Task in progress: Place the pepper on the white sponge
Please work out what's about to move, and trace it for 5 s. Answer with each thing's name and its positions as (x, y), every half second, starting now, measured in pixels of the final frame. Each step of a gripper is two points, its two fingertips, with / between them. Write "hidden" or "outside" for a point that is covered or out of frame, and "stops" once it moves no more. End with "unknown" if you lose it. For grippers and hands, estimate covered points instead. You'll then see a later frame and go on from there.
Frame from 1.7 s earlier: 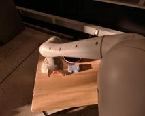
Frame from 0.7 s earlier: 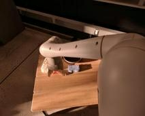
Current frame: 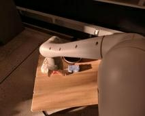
robot's right gripper: (51, 77)/(65, 76) (51, 77)/(65, 76) (50, 78)/(63, 74) (47, 84)/(58, 74) (44, 88)/(51, 75) (42, 88)/(47, 74) (49, 77)/(50, 64) (49, 73)/(47, 61) (50, 71)/(48, 59) (55, 71)/(54, 60) (57, 75)/(55, 66)

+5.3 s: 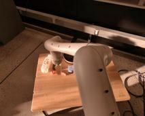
red chili pepper: (58, 73) (58, 73) (58, 73) (58, 74) (59, 67) (60, 60) (62, 57) (63, 56) (69, 56) hidden hidden
robot's right gripper: (59, 76)/(58, 68) (60, 79)/(60, 71) (60, 78)/(60, 74) (60, 74)/(60, 74) (60, 67)/(60, 66) (67, 60)/(67, 59) (65, 59)/(65, 58) (66, 55)/(66, 55) (71, 60)/(71, 59) (72, 64)/(73, 63) (71, 63)/(71, 62)

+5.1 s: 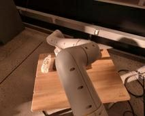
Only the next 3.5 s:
red chili pepper: hidden (70, 62) (73, 63) (77, 64) (74, 65) stops
robot's right gripper: (71, 61)/(71, 60) (72, 62)/(72, 61) (78, 65)/(78, 64) (78, 65)/(78, 65) (76, 67)/(76, 66) (76, 69)/(77, 66) (74, 72)/(77, 62) (74, 72)/(77, 62)

